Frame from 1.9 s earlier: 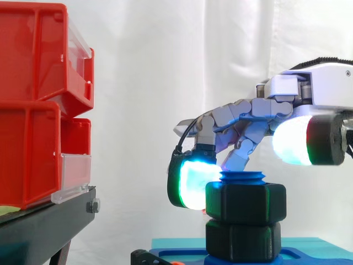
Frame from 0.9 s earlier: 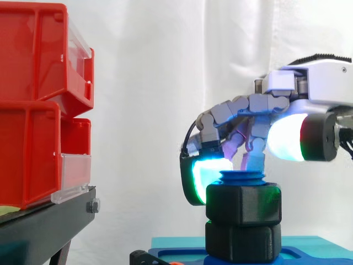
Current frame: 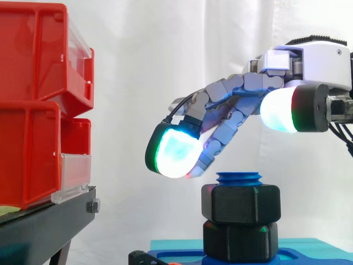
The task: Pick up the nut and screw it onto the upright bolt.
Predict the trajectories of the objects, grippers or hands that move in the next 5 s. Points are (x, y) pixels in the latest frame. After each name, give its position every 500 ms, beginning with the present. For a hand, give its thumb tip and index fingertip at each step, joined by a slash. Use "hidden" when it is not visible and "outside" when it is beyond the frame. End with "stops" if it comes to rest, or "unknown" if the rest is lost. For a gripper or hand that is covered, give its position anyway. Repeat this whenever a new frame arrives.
robot hand with glowing fingertips: (264, 110)/(170, 173) (276, 118)/(167, 188) (281, 126)/(176, 197) (283, 132)/(184, 203) (279, 146)/(195, 203) (279, 149)/(228, 205) (270, 122)/(200, 184) (265, 94)/(171, 155) (277, 114)/(168, 185) (282, 135)/(180, 204) (282, 140)/(186, 206)

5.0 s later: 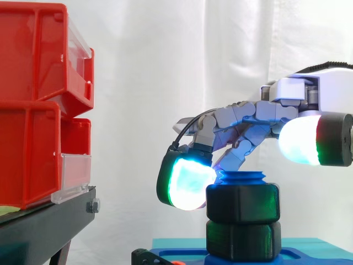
robot hand with glowing fingertips: (282, 140)/(186, 206) (279, 148)/(199, 204) (277, 150)/(232, 208) (268, 113)/(205, 175) (268, 98)/(171, 167) (271, 111)/(169, 184) (271, 126)/(180, 199) (272, 137)/(189, 208) (272, 139)/(195, 208) (270, 139)/(197, 207) (268, 130)/(194, 199)

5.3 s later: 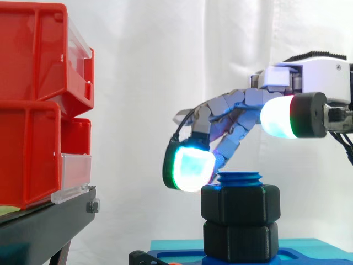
robot hand with glowing fingertips: (264, 117)/(189, 188) (269, 73)/(186, 114) (328, 47)/(244, 89) (347, 66)/(278, 104) (352, 69)/(293, 118) (344, 41)/(286, 110) (340, 35)/(284, 107) stops

